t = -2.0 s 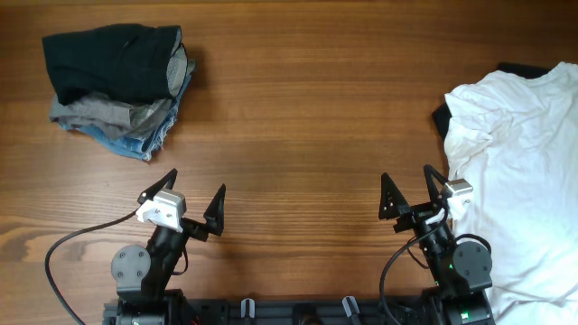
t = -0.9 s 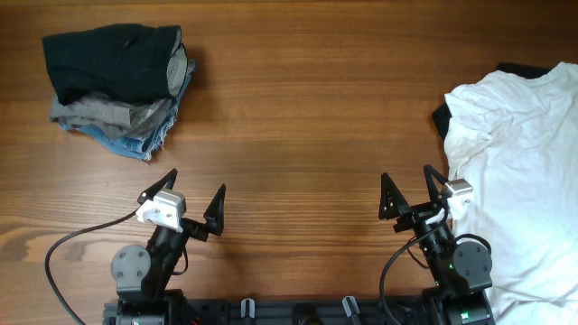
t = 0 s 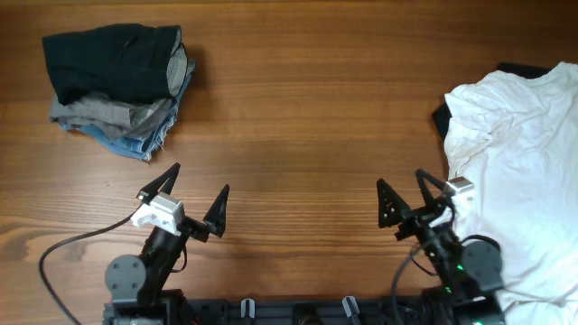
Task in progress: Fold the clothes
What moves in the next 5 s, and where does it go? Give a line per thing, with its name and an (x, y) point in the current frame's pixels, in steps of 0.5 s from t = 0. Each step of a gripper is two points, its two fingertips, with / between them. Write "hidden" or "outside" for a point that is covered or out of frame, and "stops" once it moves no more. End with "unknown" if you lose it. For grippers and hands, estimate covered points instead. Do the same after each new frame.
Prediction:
white t-shirt: (518, 190) (518, 190) (518, 190) (518, 190) (518, 190) (501, 189) (408, 187) (372, 182) (372, 184) (370, 189) (358, 186)
robot's left gripper: (179, 166)/(224, 185) (134, 133)/(188, 132) (140, 132)/(192, 129) (144, 139)/(195, 134) (146, 144)/(196, 139) (143, 142)/(193, 137) (66, 135)/(140, 132) (269, 66)/(306, 84) (321, 106)/(340, 120) (298, 184)/(304, 186) (337, 88)/(359, 106)
robot's right gripper: (379, 181)/(415, 171) (360, 120)/(404, 119) (464, 120)/(490, 141) (463, 122)/(477, 134) (456, 122)/(481, 145) (518, 74)/(519, 74) (215, 209)/(236, 186) (395, 109)/(437, 116) (384, 122)/(424, 134) (385, 130)/(427, 142) (386, 128)/(428, 140)

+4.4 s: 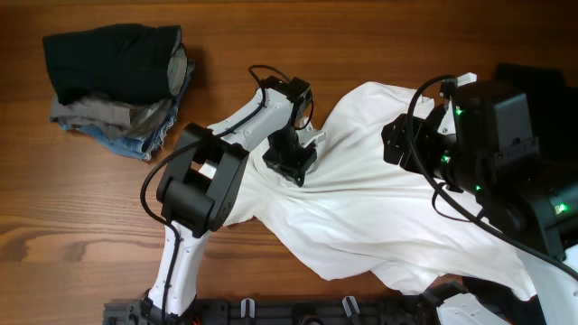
white t-shirt: (372, 190) (360, 187) (348, 184) (326, 167) (286, 129) (275, 119) stops
black garment: (517, 185) (517, 185) (517, 185) (517, 185) (517, 185) (531, 189) (544, 193) stops
robot's left gripper: (302, 184)/(302, 184) (339, 75)/(363, 96) (337, 112)/(346, 118) outside (163, 58)/(216, 65) (174, 125)/(219, 127) (192, 200)/(228, 189) (208, 207)/(208, 207) (202, 187)/(202, 187) (195, 173)/(196, 173) (187, 178)/(204, 172)
robot's right gripper: (385, 131)/(426, 142) (386, 128)/(428, 140) (387, 132)/(429, 144) (390, 124)/(436, 138) (425, 109)/(436, 117) (533, 166)/(534, 168) (467, 95)/(485, 114) (412, 188)/(434, 207) (391, 206)/(401, 217) (388, 197)/(414, 217) (389, 207)/(393, 211)

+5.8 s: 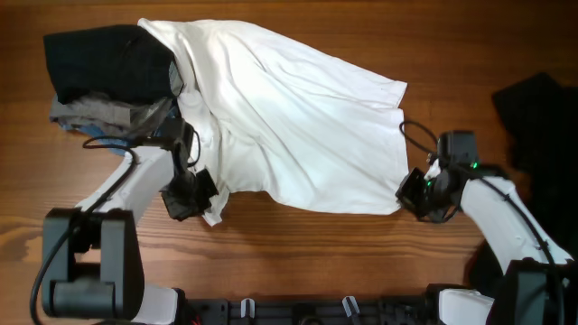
white t-shirt: (279, 118) (276, 145) (286, 142) (303, 119) (316, 100) (311, 102) (297, 117) (292, 134) (288, 124) (281, 116) (294, 108)
robot's left gripper: (207, 211)/(208, 211) (26, 73)/(26, 73) outside (147, 21)/(154, 21) (211, 120)/(225, 118) (225, 172)/(226, 172) (125, 187)/(125, 187) (118, 191)/(118, 190) stops
robot's right gripper: (400, 200)/(401, 201) (560, 93)/(561, 94) outside (550, 45)/(550, 46) (452, 143)/(454, 145) (458, 145)/(460, 147) (451, 183)/(463, 191) (437, 109)/(460, 121) (420, 102)/(421, 102) (415, 80)/(448, 91) (435, 60)/(436, 61)

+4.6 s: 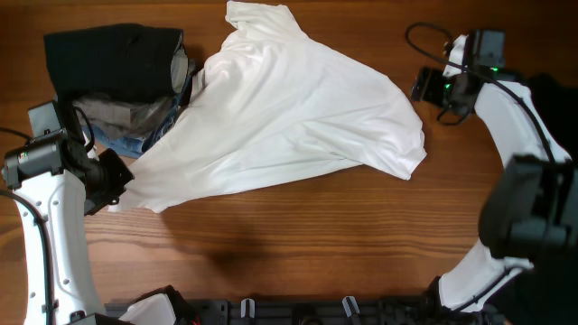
white t-shirt: (280, 116) (298, 106) (288, 111) (287, 112) (300, 108) (295, 109) (294, 109) (295, 118) (300, 129) (307, 140) (312, 146)
robot's left gripper: (118, 191)/(118, 190) (118, 190)/(118, 190) (117, 190)/(118, 189) (117, 190)/(119, 189) (116, 189)/(119, 187) (185, 216)/(196, 207) (188, 208)/(209, 190) (200, 203)/(221, 190) (157, 189)/(157, 189) (156, 185)/(165, 180) (216, 191)/(229, 188)
robot's right gripper: (412, 86)/(441, 96) (432, 61)/(434, 62) (404, 97)/(429, 103) (411, 129)/(412, 129) (445, 51)/(450, 53) (418, 116)/(443, 129) (414, 134)/(423, 140) (442, 145)/(443, 145) (449, 194)/(450, 194) (423, 143)/(439, 152) (395, 143)/(415, 146)

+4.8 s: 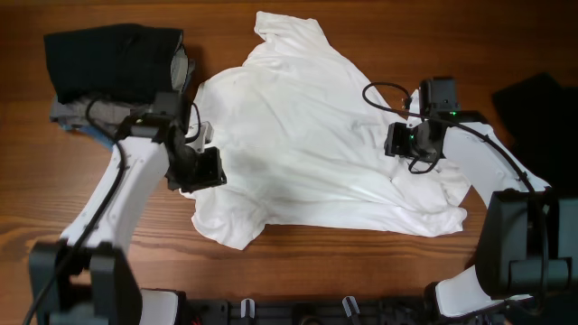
white t-shirt: (311, 146) (315, 145) (320, 143) (322, 143) (323, 143) (323, 143) (323, 143) (323, 143) (323, 143) (360, 128) (354, 132)
robot's left gripper: (206, 183)/(220, 180) (217, 187)/(230, 184) (216, 190)/(231, 187) (216, 191)/(232, 187) (215, 191)/(232, 187) (215, 190)/(233, 186) (215, 189)/(233, 185) (215, 188)/(233, 185) (215, 189)/(234, 185) (214, 189)/(235, 185) (226, 164)/(231, 163)
robot's right gripper: (386, 146)/(407, 150) (406, 147)/(407, 147) (450, 99)/(477, 111) (452, 109)/(471, 128) (470, 108)/(485, 127) (485, 116)/(501, 136) (531, 59)/(531, 59) (490, 102)/(502, 118) (482, 106)/(483, 106) (512, 29)/(534, 58) (460, 129)/(488, 162)

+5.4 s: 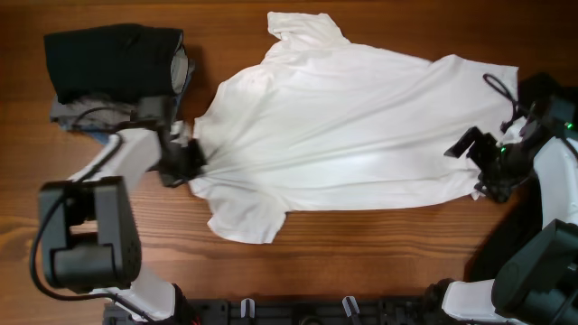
white t-shirt: (349, 133) (321, 138) (319, 138) (302, 133) (298, 132) (298, 132) (298, 132) (299, 133) (301, 138) stops
stack of folded clothes: (120, 87) (120, 87) (120, 87) (107, 85) stops
robot's left gripper: (205, 173)/(205, 173) (208, 122)/(209, 122) (246, 108)/(246, 108) (189, 71)/(198, 68) (216, 139)/(226, 138) (210, 199)/(225, 195) (209, 199)/(225, 195) (210, 202)/(224, 197) (211, 223)/(227, 216) (206, 219)/(206, 219) (203, 209)/(212, 201)
robot's right gripper: (446, 154)/(475, 186) (431, 178)/(456, 207) (438, 156)/(467, 185) (427, 175)/(450, 193) (417, 195)/(443, 215) (410, 153)/(433, 167) (401, 170)/(422, 181) (414, 186)/(414, 186) (429, 191)/(432, 193) (407, 201)/(426, 211) (385, 179)/(410, 189)

